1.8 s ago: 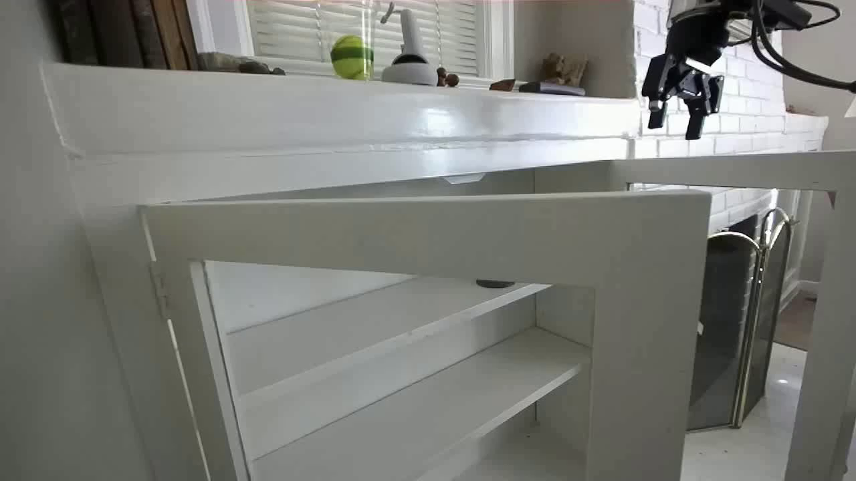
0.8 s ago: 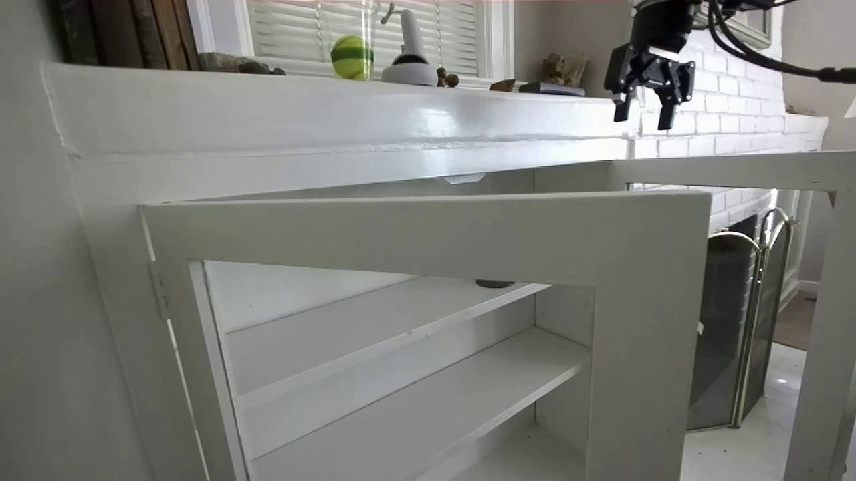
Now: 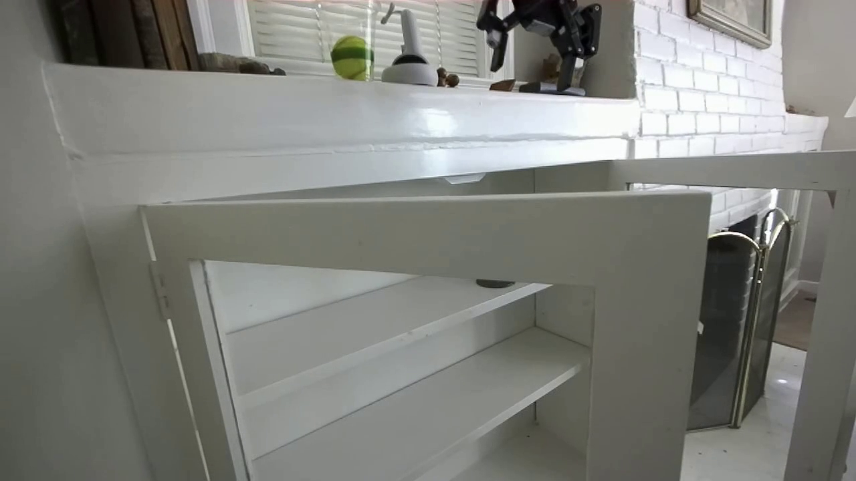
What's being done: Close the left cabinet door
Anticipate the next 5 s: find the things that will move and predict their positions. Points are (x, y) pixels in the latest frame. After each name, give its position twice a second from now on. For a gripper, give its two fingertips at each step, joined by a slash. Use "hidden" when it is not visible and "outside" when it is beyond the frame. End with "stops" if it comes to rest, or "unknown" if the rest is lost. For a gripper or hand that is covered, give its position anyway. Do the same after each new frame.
gripper: (563, 89)/(501, 71) (537, 67)/(457, 40) (536, 61)/(454, 33) (485, 58)/(385, 18) (415, 74)/(284, 31) (387, 127)/(259, 104) (382, 130)/(254, 110) (378, 139)/(248, 130) (367, 126)/(230, 142) (372, 121)/(239, 161) (408, 120)/(285, 178)

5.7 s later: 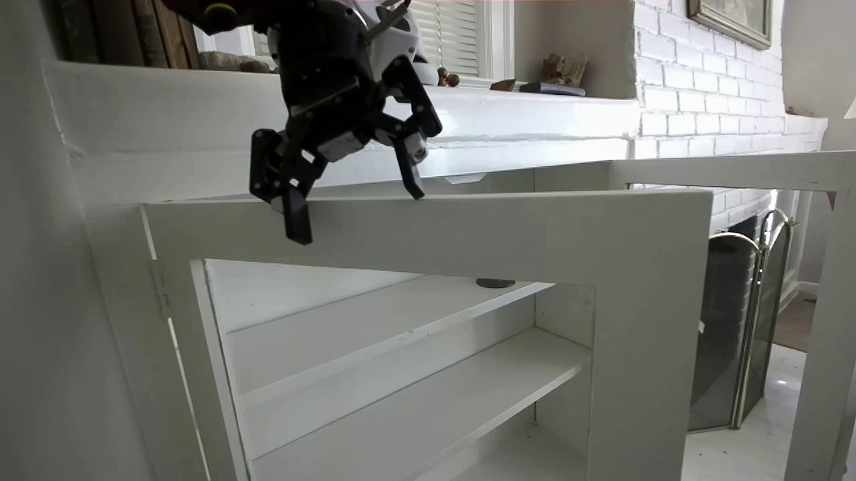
white glass-paned cabinet door: (433, 358) (433, 358) (426, 356) (417, 354) (403, 354) (389, 353) (375, 353) (363, 353) stops
gripper: (412, 197)/(307, 242) (406, 193)/(306, 242) (420, 181)/(324, 237) (462, 188)/(371, 243) (477, 199)/(401, 247) (486, 187)/(419, 234) (494, 171)/(433, 220) (507, 162)/(459, 210) (514, 160)/(476, 205) (511, 161)/(478, 204) (511, 169)/(483, 215)

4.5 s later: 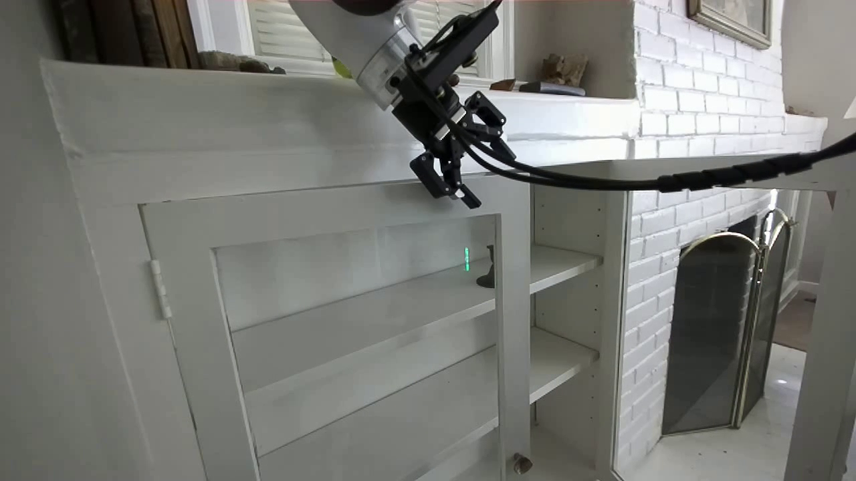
white glass-paned cabinet door: (354, 353) (357, 353) (360, 353) (360, 353) (361, 353) (356, 353) (344, 353) stops
gripper: (510, 161)/(477, 204) (511, 169)/(483, 215) (513, 159)/(484, 211) (503, 157)/(472, 212) (504, 158)/(473, 213) (500, 148)/(467, 201) (481, 149)/(447, 199) (460, 155)/(429, 201) (443, 178)/(404, 221) (453, 186)/(401, 229) (472, 136)/(404, 172)

